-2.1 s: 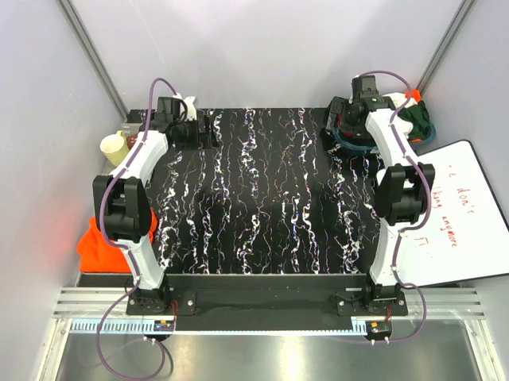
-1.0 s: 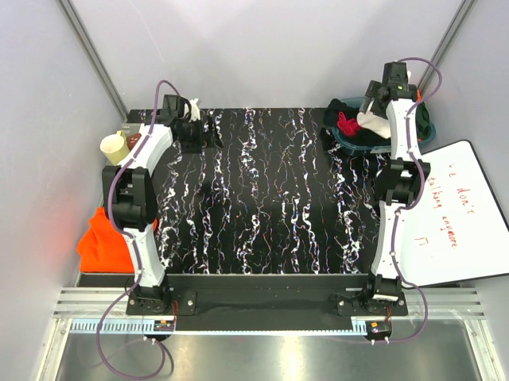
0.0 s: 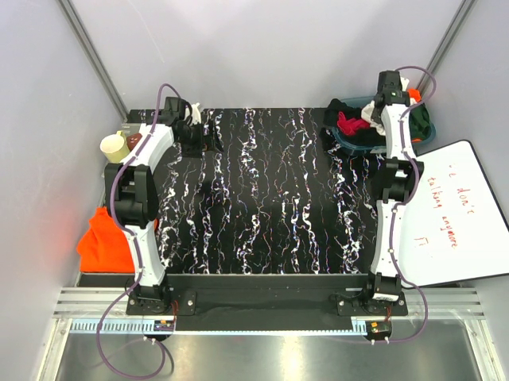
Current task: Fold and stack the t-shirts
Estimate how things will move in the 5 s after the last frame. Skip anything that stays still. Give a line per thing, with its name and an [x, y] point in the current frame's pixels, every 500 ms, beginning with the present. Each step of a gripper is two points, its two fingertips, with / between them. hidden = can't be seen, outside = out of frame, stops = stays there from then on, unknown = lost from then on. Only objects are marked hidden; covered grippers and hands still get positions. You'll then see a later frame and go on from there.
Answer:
white t-shirt with green sleeves: [398, 118] [399, 113] [387, 103] [370, 107] [363, 113] [363, 113] [363, 113] [363, 113] [362, 110] [328, 116] [301, 147]
crumpled orange t-shirt: [412, 116] [406, 118] [406, 118] [405, 116] [404, 115] stops
robot's right gripper: [383, 123]/[383, 123] [395, 95]/[395, 95] [387, 69]/[387, 69] [387, 79]/[387, 79] [375, 97]/[396, 103] [358, 96]/[376, 102] [345, 100]/[363, 105] [353, 113]/[354, 113] [359, 93]/[359, 93] [297, 90]/[297, 90] [277, 148]/[277, 148]

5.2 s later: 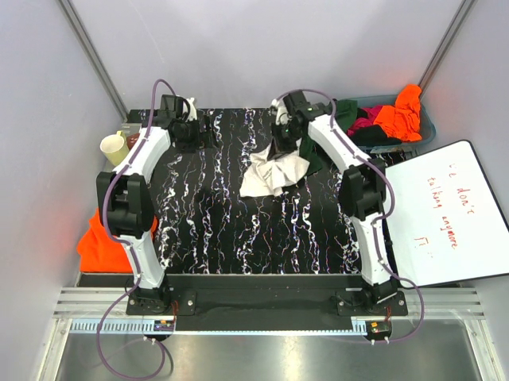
white t-shirt with green sleeves: [293, 156] [265, 181] [258, 187] [258, 187] [258, 187] [258, 187] [258, 188] [258, 188] [254, 179] [250, 168] [246, 158]
robot's left gripper: [196, 151]/[218, 146] [196, 151]/[219, 146] [202, 155]/[224, 150] [236, 164]/[255, 167] [242, 172]/[255, 175] [237, 173]/[255, 179] [238, 175]/[256, 181] [250, 187]/[259, 191] [244, 186]/[244, 186] [221, 154]/[221, 154] [192, 144]/[192, 144]
robot's right gripper: [269, 160]/[269, 160] [244, 182]/[245, 182] [241, 176]/[259, 168] [291, 147]/[311, 148] [275, 161]/[290, 164] [275, 161]/[288, 164] [278, 153]/[293, 155] [267, 169]/[280, 171] [275, 169]/[275, 169] [285, 139]/[285, 139] [298, 128]/[298, 128]

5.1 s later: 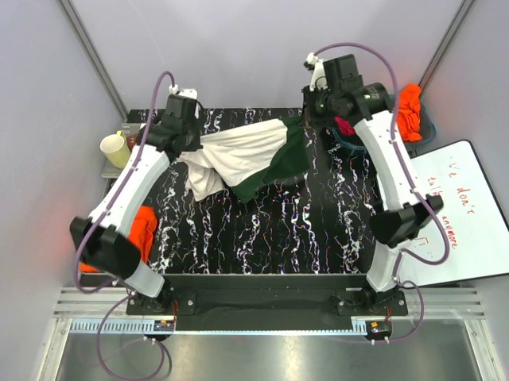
white t-shirt with green sleeves: [245, 156] [244, 154] [242, 157] [241, 160] [241, 160] [237, 159] [227, 156] [223, 154] [223, 155] [251, 150] [319, 149]
robot's left gripper: [191, 142]/[191, 142] [196, 122]/[196, 122] [189, 143]/[214, 142] [245, 150]/[264, 155] [246, 164]/[255, 166] [244, 150]/[244, 150] [200, 87]/[200, 87] [196, 95]/[196, 95] [199, 104]/[199, 104] [224, 111]/[224, 111] [273, 110]/[273, 110]
robot's right gripper: [300, 124]/[300, 124] [299, 107]/[299, 107] [274, 138]/[292, 139] [278, 133]/[299, 134] [280, 139]/[302, 139] [281, 141]/[303, 141] [276, 158]/[297, 160] [273, 164]/[294, 166] [284, 167]/[284, 167] [306, 109]/[306, 109] [373, 63]/[373, 63]

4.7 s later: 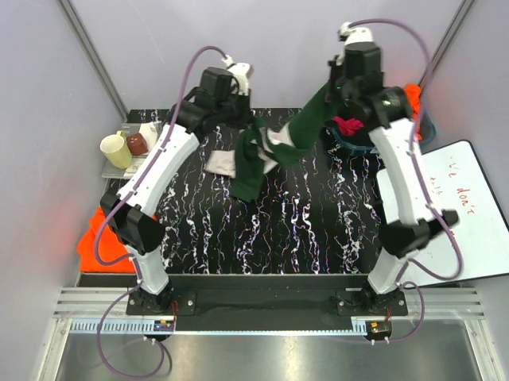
white t-shirt with green sleeves: [268, 147] [303, 165] [261, 206] stops
robot's left gripper: [254, 119]/[254, 119] [232, 109]/[232, 109] [165, 179]/[196, 169] [205, 155]/[233, 152] [256, 129]/[278, 126] [231, 147]/[254, 143] [218, 130]/[244, 129] [224, 158]/[244, 158] [234, 154]/[234, 154] [230, 150]/[230, 150] [223, 141]/[223, 141]
robot's right gripper: [332, 86]/[332, 86] [351, 60]/[351, 60] [243, 134]/[243, 134] [232, 181]/[249, 177] [281, 153]/[304, 153] [307, 159]/[331, 161] [310, 159]/[334, 162] [316, 172]/[341, 176] [328, 190]/[353, 194] [339, 195]/[364, 200] [346, 205]/[351, 206]

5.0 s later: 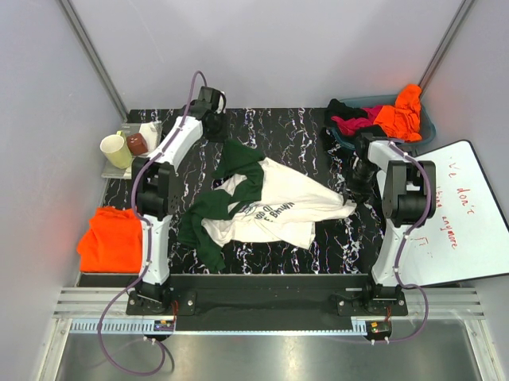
white t-shirt with green sleeves: [261, 206] [259, 193] [258, 176] [259, 163] [264, 185] [257, 187] [272, 193] [274, 195] [274, 197] [272, 191] [259, 139]
robot's left gripper: [224, 141]/[224, 141] [214, 132]/[214, 132] [185, 95]/[185, 95] [153, 73]/[153, 73] [117, 95]/[117, 95] [158, 50]/[158, 50] [197, 105]/[197, 105] [199, 114]/[199, 114] [198, 146]/[198, 146] [186, 122]/[186, 122] [159, 52]/[159, 52]
robot's right gripper: [344, 205]/[354, 207] [336, 185]/[336, 185] [348, 123]/[348, 123] [355, 116]/[355, 116] [381, 142]/[381, 142] [361, 121]/[361, 121] [329, 137]/[329, 137] [321, 135]/[321, 135] [326, 151]/[326, 151] [331, 134]/[331, 134] [350, 66]/[350, 66]

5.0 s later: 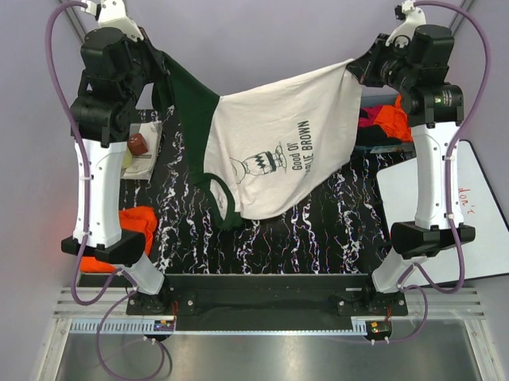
white t-shirt with green sleeves: [258, 139] [265, 122] [267, 129] [257, 148] [257, 164] [266, 173] [267, 187] [267, 187] [267, 189] [265, 191] [240, 198]
robot's left gripper: [159, 52]/[159, 52] [129, 21]/[129, 21] [109, 18]/[109, 18] [78, 16]/[78, 16] [182, 58]/[182, 58] [201, 92]/[201, 92] [205, 125]/[223, 122] [206, 150]/[228, 149] [236, 197]/[236, 197] [227, 212]/[227, 212] [194, 197]/[194, 197]
robot's right gripper: [350, 66]/[350, 66] [377, 43]/[377, 43] [415, 44]/[415, 44] [424, 43]/[424, 43] [350, 69]/[350, 69] [326, 108]/[326, 108] [312, 137]/[312, 137] [308, 128]/[315, 130] [302, 122]/[320, 127] [295, 132]/[314, 137] [281, 160]/[301, 163]

